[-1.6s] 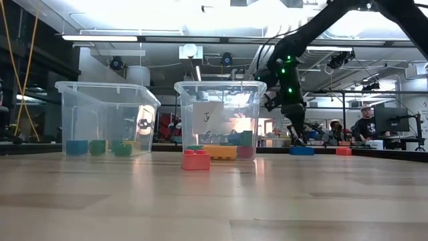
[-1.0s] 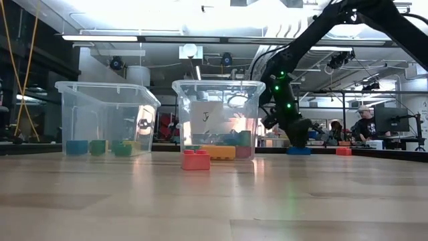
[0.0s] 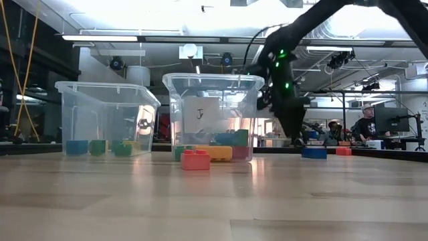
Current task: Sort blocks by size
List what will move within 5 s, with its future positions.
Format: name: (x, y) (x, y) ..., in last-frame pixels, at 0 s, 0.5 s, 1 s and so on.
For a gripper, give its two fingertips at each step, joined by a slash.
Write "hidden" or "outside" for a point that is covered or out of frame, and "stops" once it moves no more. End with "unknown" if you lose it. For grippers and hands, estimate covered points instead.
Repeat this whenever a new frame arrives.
long blue block: (314, 153) (314, 145) (315, 137) (316, 129) (237, 52) (219, 76) (214, 139) stops
robot's right gripper: (296, 140)/(289, 139) (302, 140)/(315, 138) (305, 165)/(322, 164) (307, 132)/(315, 131) (222, 44)/(227, 53) (208, 42)/(220, 62) (211, 6)/(220, 27) (224, 32)/(235, 47) (227, 37)/(238, 51) (229, 41)/(240, 54) (229, 41)/(240, 54)

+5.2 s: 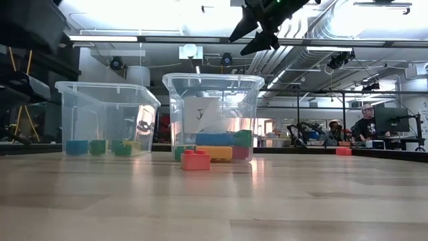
small red block: hidden (45, 102) (128, 80) (136, 127) (139, 145) stops
small red block: (196, 160) (196, 160) (196, 160) (196, 160) (196, 160) (196, 160) (196, 160) (200, 160) (193, 112) (157, 47) (127, 76)
robot's left gripper: outside (42, 107)/(33, 109) (128, 78)/(131, 79) (123, 94)/(133, 93) (150, 72)/(158, 64) (169, 34)/(171, 18) (169, 32)/(170, 14) (169, 32)/(170, 14) (170, 24)/(172, 5) outside outside
robot's right gripper: (230, 41)/(240, 54) (237, 19)/(246, 35) outside/(253, 16) outside/(267, 20) (282, 17)/(305, 43) (180, 118)/(235, 130) (175, 153)/(225, 155) (176, 177)/(226, 177) (202, 149)/(222, 147) (133, 30)/(146, 38) (124, 57)/(137, 66)

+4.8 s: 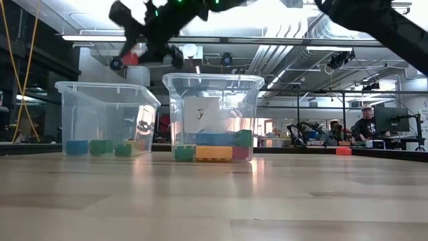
small red block: (130, 59) (121, 102) (111, 146) stops
robot's right gripper: (121, 52)/(131, 59) (118, 34)/(141, 55) (221, 41)/(245, 45) outside outside outside outside outside outside outside outside

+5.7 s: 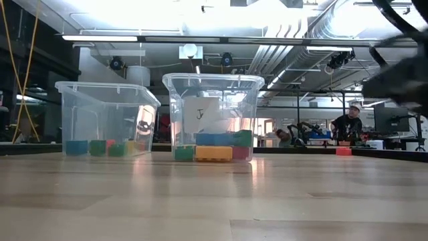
small red block: hidden (237, 25) (171, 45) (131, 58) (115, 129) (116, 147) stops
small red block: (344, 151) (344, 151) (344, 151) (344, 151) (344, 151) (344, 151) (344, 151) (344, 151) (344, 151) (345, 151) (329, 151)
robot's left gripper: outside outside outside outside outside outside outside (196, 6)/outside (207, 3)/outside outside outside
robot's right gripper: outside (263, 23)/(276, 34) (165, 37)/(171, 49) (126, 51)/(133, 62) (125, 48)/(138, 63) (227, 83)/(241, 82) (312, 106)/(328, 103) (327, 132)/(336, 132) (332, 142)/(332, 142) (344, 148)/(344, 148) (331, 150)/(331, 150)

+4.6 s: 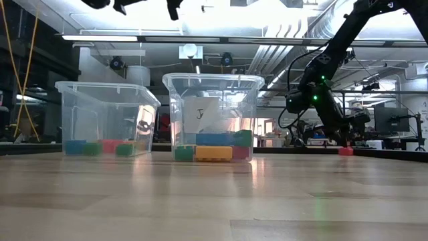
long blue block: (214, 139) (214, 139) (205, 139) (194, 138) (183, 138) (179, 138) stops
small red block: (107, 146) (107, 146) (107, 146) (106, 146) (105, 146) (105, 146) (105, 146) (105, 146) (105, 146) (105, 146) (95, 146)
small red block: (116, 147) (116, 147) (116, 147) (115, 147) (113, 147) (113, 147) (113, 147) (113, 147) (113, 147) (113, 147) (104, 147)
small red block: (346, 151) (324, 151) (307, 153) (309, 153) (311, 154) (312, 155) (313, 155) (315, 150) (318, 129) (217, 80) (158, 74)
clear bin labelled Jr: (213, 116) (213, 116) (205, 114) (194, 114) (184, 113) (179, 113) stops
clear plastic bin: (107, 118) (107, 118) (107, 118) (106, 118) (105, 118) (104, 118) (104, 118) (104, 118) (104, 118) (104, 118) (90, 118)
robot's right gripper: (346, 149)/(346, 149) (324, 149)/(324, 149) (308, 152)/(308, 152) (312, 124)/(312, 124) (314, 113)/(317, 114) (303, 141)/(319, 142) (306, 155)/(324, 157) (307, 162)/(323, 162) (313, 136)/(320, 135) (211, 76)/(216, 84) (153, 68)/(158, 77)

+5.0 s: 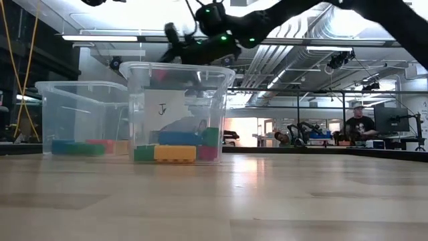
small red block: (158, 74) (138, 75) (117, 135) (114, 145) stops
robot's right gripper: (153, 68)/(158, 77) (126, 67)/(131, 76) (127, 65)/(140, 84) (194, 108)/(208, 114) (263, 123)/(275, 122) (376, 105)/(403, 119) outside outside outside outside outside

